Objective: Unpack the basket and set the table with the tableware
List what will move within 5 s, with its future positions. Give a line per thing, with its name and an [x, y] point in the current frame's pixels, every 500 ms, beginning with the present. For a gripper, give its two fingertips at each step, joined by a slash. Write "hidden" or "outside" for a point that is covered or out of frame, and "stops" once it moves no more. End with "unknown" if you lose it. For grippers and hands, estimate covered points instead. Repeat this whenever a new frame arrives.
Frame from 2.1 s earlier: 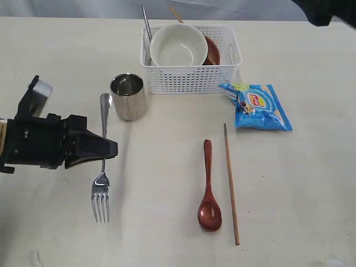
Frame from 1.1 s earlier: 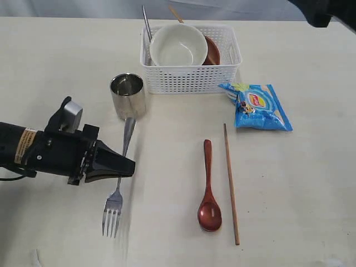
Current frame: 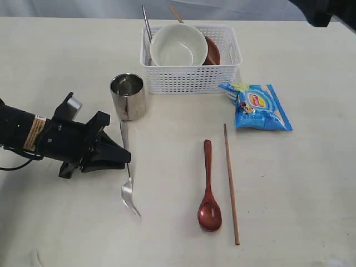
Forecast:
robot's left gripper: [125, 165]/[130, 160] [117, 166]/[123, 163] [100, 81]/[107, 80] [47, 44]/[79, 40] [35, 37]/[69, 34] [36, 37]/[70, 35] outside outside [129, 8]/[150, 1] [136, 6]/[157, 2] [141, 15]/[154, 11]
robot's right gripper: outside outside [229, 1]/outside [222, 15]/[253, 11] [228, 37]/[258, 30] [231, 47]/[261, 39] [232, 45]/[261, 37] [232, 44]/[262, 36] [233, 40]/[263, 32] stops

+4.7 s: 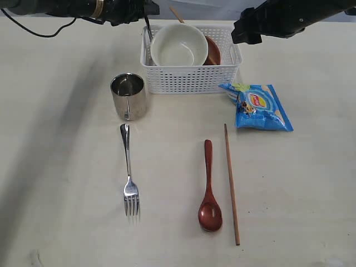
silver table knife: [151, 41] [148, 41] [151, 38] [142, 24] [139, 6] [109, 42] [80, 79] [57, 105] [43, 113] [29, 122] [54, 156]
robot's left gripper: [137, 14]/[157, 9] [146, 12]/[151, 11] [158, 2]/[161, 1] outside outside outside outside [54, 68]/[59, 67] [56, 65]/[61, 64] [25, 56]/[31, 55] [48, 93]/[54, 93]
robot's right gripper: [233, 38]/[263, 31] [233, 38]/[263, 31] [233, 38]/[264, 30] [233, 36]/[264, 29] [233, 36]/[264, 28] [233, 37]/[264, 29] [232, 43]/[262, 36] [229, 54]/[258, 46] stops

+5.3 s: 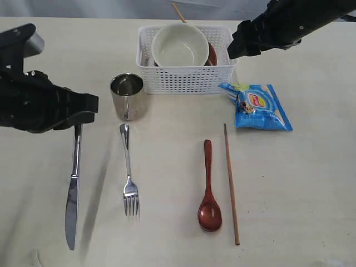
silver table knife: [75, 180] [84, 181] [94, 183] [103, 186] stops
robot's left gripper: [89, 118]/[95, 118] [104, 141]/[110, 140] [108, 143]/[113, 142] [103, 140]/[116, 137] [101, 131]/[116, 129] [101, 133]/[117, 134] [126, 141]/[129, 142] [129, 142]/[129, 142] [128, 144]/[128, 144] stops

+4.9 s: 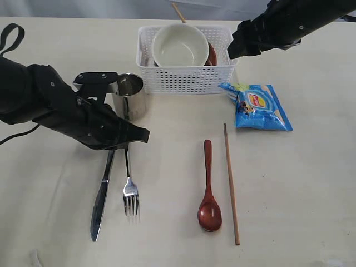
robot's left gripper: [128, 145]/[128, 145] [125, 146]/[125, 146] [125, 146]/[125, 146] [124, 139]/[124, 139] [123, 142]/[123, 142] [122, 141]/[122, 141] [129, 140]/[129, 140] [138, 145]/[138, 145] [141, 110]/[141, 110] [58, 41]/[59, 41] [42, 42]/[42, 42]

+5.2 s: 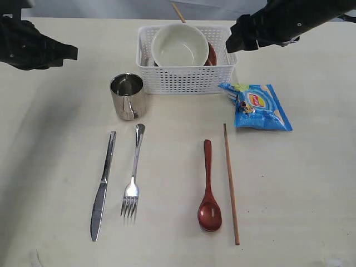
robot's left gripper: [62, 62]/[62, 62] [63, 61]/[63, 61] [62, 61]/[62, 61] [89, 13]/[89, 13] outside outside [167, 5]/outside [169, 10]/[184, 4] [179, 12]/[192, 8] [186, 13]/[190, 12] [179, 14]/[190, 10]
robot's right gripper: [227, 48]/[257, 43] outside [188, 17]/[202, 7] outside outside outside outside [223, 4]/[236, 0] stops

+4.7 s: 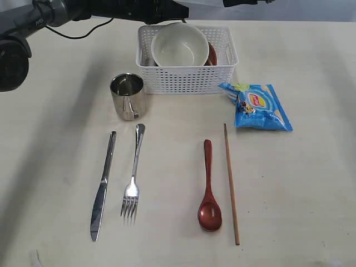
white plastic basket: [187, 60] [187, 60] [187, 60] [187, 60] [187, 60] [187, 60] [187, 60] [193, 65] [199, 69] stops
white bowl: [180, 48] [180, 48] [180, 48] [180, 48] [180, 48] [180, 48] [180, 48] [188, 53] [196, 58] [194, 60] [194, 60]
wooden chopstick: [194, 37] [195, 36] [195, 36] [195, 36] [196, 36] [196, 36] [196, 36] [198, 40] [199, 45] stops
brown wooden plate: [189, 60] [189, 60] [189, 60] [189, 60] [189, 60] [189, 60] [189, 60] [192, 63] [196, 67] stops
blue chip bag: [259, 107] [259, 107] [259, 107] [259, 107] [259, 107] [259, 107] [259, 107] [263, 109] [268, 111] stops
robot's left gripper: [186, 13]/[190, 13] [170, 11]/[183, 5] [172, 7]/[186, 2] [174, 4]/[185, 2] [179, 7]/[181, 6] [176, 6]/[176, 6] [167, 0]/[167, 0] [167, 2]/[167, 2] [168, 3]/[168, 3] [163, 9]/outside [175, 24]/[186, 17]
robot's right gripper: [222, 2]/outside [222, 2]/outside [221, 1]/outside [221, 0]/outside [221, 0]/outside [232, 16]/[247, 14] [217, 39]/[235, 36] [221, 41]/[224, 41] [223, 41]/[224, 41] [214, 42]/[233, 41] [215, 33]/[234, 32]

